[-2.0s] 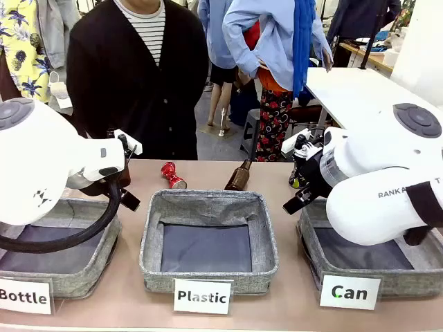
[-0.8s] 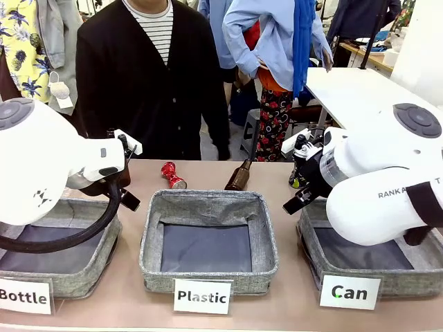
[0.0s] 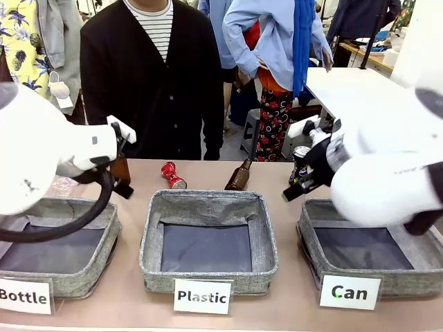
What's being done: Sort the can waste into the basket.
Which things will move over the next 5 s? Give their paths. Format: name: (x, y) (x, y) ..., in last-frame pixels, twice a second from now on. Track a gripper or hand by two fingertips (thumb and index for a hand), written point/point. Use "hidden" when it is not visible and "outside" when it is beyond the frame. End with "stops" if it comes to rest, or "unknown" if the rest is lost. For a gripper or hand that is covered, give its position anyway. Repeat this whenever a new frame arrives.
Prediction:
large clear plastic bottle: hidden (354, 176) (354, 176) (353, 174) (352, 162) (351, 150) (314, 136) (248, 164) (234, 223) (233, 239) (233, 239)
hand on the right: outside outside outside (335, 145)/(343, 143) (332, 147)/(350, 138) (329, 148)/(357, 133) (295, 138)/(327, 127) (234, 158)/(272, 172) (215, 211)/(259, 220) (208, 185)/(260, 189) (208, 145)/(221, 148)
robot's left gripper: (129, 194)/(104, 178) (79, 143)/(57, 133) outside outside outside outside stops
robot's right gripper: (311, 183)/(285, 195) (378, 169)/(355, 162) outside outside (442, 184)/(431, 159) (395, 158)/(376, 145) outside outside (389, 159)/(391, 159) (372, 156)/(376, 169) (355, 154)/(357, 168)

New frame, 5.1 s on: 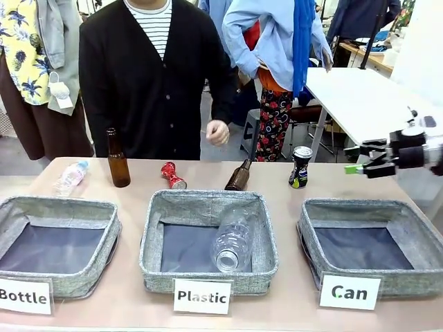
crushed black can: (300, 167) (300, 167) (300, 167) (306, 165) (316, 161) (327, 158) (353, 173) (383, 192) (389, 214) (378, 237) (359, 259)
brown glass bottle: (238, 178) (238, 178) (238, 178) (238, 178) (238, 178) (238, 178) (224, 169) (205, 156) (179, 134) (147, 104) (147, 101)
hand on the left: outside outside outside outside outside outside outside (152, 121)/(154, 132) (146, 110)/(146, 121) (136, 93)/(132, 102) (137, 93)/(140, 104)
hand on the right: (208, 137)/(213, 140) outside outside outside outside (224, 146)/(230, 147) (212, 146)/(223, 151) (197, 146)/(213, 157) (172, 129)/(185, 143) (141, 101)/(146, 116) (138, 86)/(145, 112)
robot's right gripper: (345, 155)/(347, 169) (322, 152)/(317, 163) (307, 158)/(302, 170) (297, 161)/(293, 170) (293, 164)/(291, 167) (298, 159)/(297, 161) (375, 169)/(375, 169) (388, 219)/(388, 219) (377, 210)/(398, 230) (377, 211)/(398, 232) (376, 206)/(402, 231)

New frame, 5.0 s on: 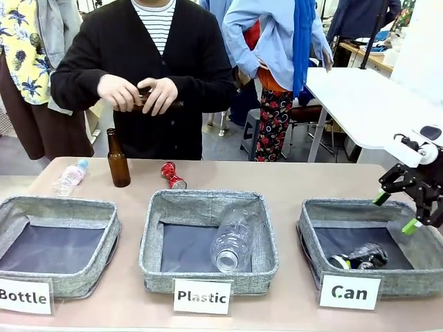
crushed black can: (359, 259) (362, 260) (365, 261) stops
brown glass bottle: (147, 101) (125, 149) (102, 197) (80, 246) (69, 243) (73, 244) (79, 245) stops
hand on the left: (137, 93)/(140, 104) (114, 117)/(113, 127) (91, 141)/(87, 150) (68, 165)/(60, 174) (131, 149)/(125, 158) outside outside outside (140, 140)/(137, 151) (129, 144)/(105, 152) (129, 156)/(113, 158)
hand on the right: (138, 86)/(145, 112) (155, 100)/(161, 120) (171, 115)/(177, 128) (188, 129)/(193, 136) outside outside outside outside outside outside outside
robot's left gripper: outside outside outside outside outside outside outside outside (11, 145)/outside outside outside
robot's right gripper: (376, 206)/(402, 231) (371, 180)/(395, 198) (377, 134)/(403, 128) (374, 128)/(400, 115) (375, 127)/(400, 114) (368, 169)/(375, 148) (366, 175)/(370, 152) stops

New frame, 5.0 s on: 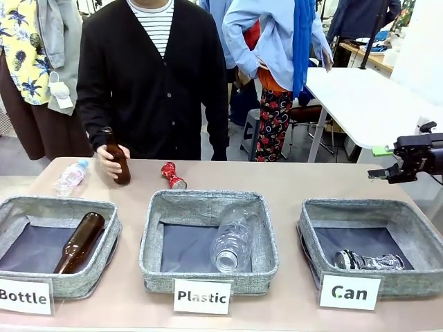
brown glass bottle: (117, 158) (51, 176) (32, 229) (38, 241) (43, 245) stops
hand on the left: (129, 156)/(113, 158) (66, 177)/(41, 181) (50, 232)/(6, 235) (46, 232)/(8, 239) (75, 162)/(62, 170) (118, 139)/(116, 145) (140, 158)/(134, 164) outside outside (120, 139)/(115, 149) (82, 170)/(59, 177)
robot's left gripper: outside outside outside outside outside outside (17, 144)/(2, 152) (60, 162)/(43, 165) (68, 150)/(47, 155) (147, 144)/(114, 153) outside

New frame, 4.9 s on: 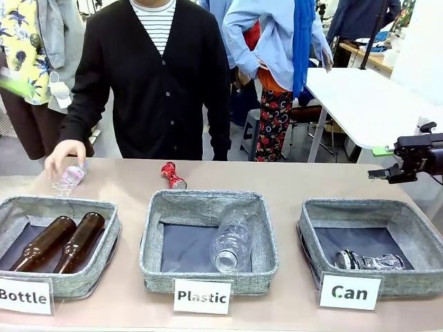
small plastic bottle with pink label: (71, 178) (70, 178) (89, 124) (155, 188) (179, 243) (191, 253) stops
hand on the left: (82, 167)/(60, 176) (83, 181)/(58, 182) (105, 120)/(82, 138) (174, 183)/(143, 207) (185, 214)/(154, 243) (165, 125)/(161, 129) (143, 109)/(145, 109) (145, 151)/(143, 159) outside outside outside
robot's left gripper: (26, 93)/outside outside outside outside outside outside outside (111, 114)/(75, 122) (177, 139)/(143, 145) (179, 138)/(145, 144) (193, 141)/(163, 153)

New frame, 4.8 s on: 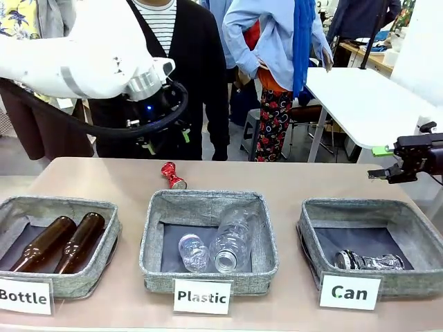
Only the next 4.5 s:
crushed red can: (173, 176) (173, 176) (173, 176) (173, 176) (173, 176) (173, 176) (174, 176) (174, 176) (174, 164) (154, 152)
robot's left gripper: (186, 141)/(154, 151) (198, 146)/(170, 158) (200, 157)/(175, 167) (192, 166)/(167, 173) (190, 169)/(165, 176) (186, 176)/(161, 182) (171, 183)/(168, 184) (176, 181)/(168, 182) (175, 176)/(168, 178) (168, 152)/(159, 153)

